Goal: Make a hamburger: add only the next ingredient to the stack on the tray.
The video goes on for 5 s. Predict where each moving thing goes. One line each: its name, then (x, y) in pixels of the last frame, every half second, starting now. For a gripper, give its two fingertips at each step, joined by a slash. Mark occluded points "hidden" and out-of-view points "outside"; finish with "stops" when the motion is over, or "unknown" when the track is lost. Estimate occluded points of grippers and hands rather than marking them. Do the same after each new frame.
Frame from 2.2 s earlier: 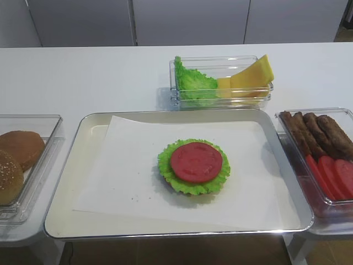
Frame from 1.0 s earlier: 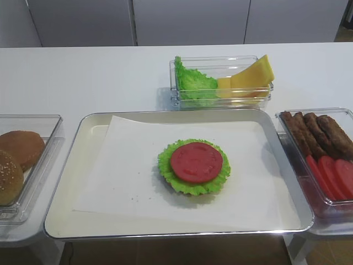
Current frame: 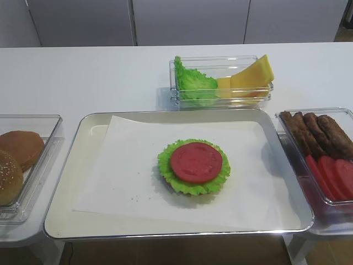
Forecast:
brown meat patty: (296, 135) (296, 135) (296, 135) (296, 135) (296, 135) (296, 135) (297, 135) (298, 135) (298, 135) (302, 125) (308, 110)
robot's right gripper: outside outside (288, 89)/(325, 83) (280, 120)/(306, 112) (278, 125)/(299, 117) (280, 125)/(296, 120) (283, 125)/(296, 121) (283, 126)/(299, 121) (287, 124)/(295, 122) (290, 121)/(298, 119) (305, 95)/(314, 93)

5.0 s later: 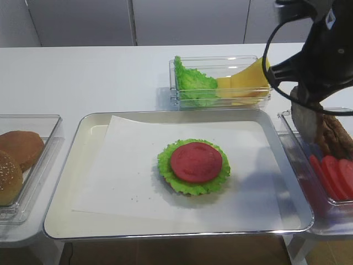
brown meat patty: (306, 114) (312, 77) (259, 85) (220, 126) (210, 137) (206, 141) (203, 142) (201, 142) (202, 138) (204, 142) (203, 144)
robot's right gripper: (303, 99)/(312, 97) (313, 49)/(322, 47) (244, 72)/(253, 67) (201, 118)/(208, 112) (194, 131)/(201, 126) (188, 132)/(194, 126) (185, 133)/(191, 126) (185, 135)/(191, 129) (188, 130)/(193, 124) (188, 137)/(193, 130) (185, 141)/(195, 130)

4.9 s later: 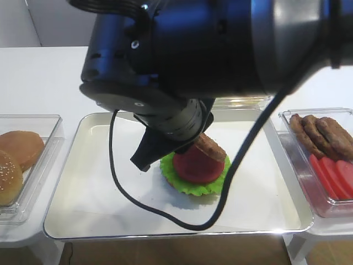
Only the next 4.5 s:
brown meat patty: (204, 143) (199, 152) (196, 162) stops
robot's right gripper: (187, 139)/(194, 131) (179, 153)/(199, 131) (171, 168)/(203, 133) (202, 127)/(239, 101) (291, 77)/(322, 75) outside outside stops

